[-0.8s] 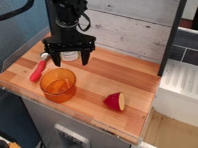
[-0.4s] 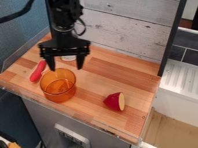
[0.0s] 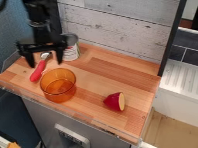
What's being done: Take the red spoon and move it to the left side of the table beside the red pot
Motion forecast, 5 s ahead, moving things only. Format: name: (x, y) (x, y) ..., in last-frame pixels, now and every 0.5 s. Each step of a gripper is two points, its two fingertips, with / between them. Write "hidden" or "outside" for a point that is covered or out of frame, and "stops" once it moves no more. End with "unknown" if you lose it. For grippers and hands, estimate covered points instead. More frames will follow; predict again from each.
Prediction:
red-handled spoon: (40, 68) (40, 68) (40, 68) (40, 68) (36, 69) (28, 63) (21, 60) (38, 77) (74, 104) (88, 124) (92, 132)
black robot gripper: (33, 67)/(60, 64) (20, 61)/(45, 59) (24, 67)/(46, 66) (29, 71)/(45, 69) (29, 73)/(41, 72) (23, 68)/(34, 68) (14, 65)/(27, 64) (31, 82)/(44, 81) (67, 106)/(80, 108) (80, 126)/(93, 130) (85, 135)/(98, 139)

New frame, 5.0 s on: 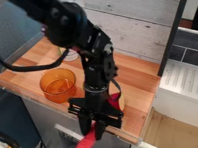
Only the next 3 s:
red-handled spoon: (92, 132) (104, 115) (109, 91) (110, 75) (109, 79) (107, 87) (106, 91)
red toy potato half: (115, 101) (112, 89) (108, 73) (96, 62) (94, 62) (94, 63) (95, 63)
black robot gripper: (85, 135)/(98, 139) (96, 119)/(108, 122) (101, 96)/(112, 97) (102, 80)/(113, 81) (101, 83)/(113, 85) (100, 90)/(113, 92) (100, 94)/(112, 96)

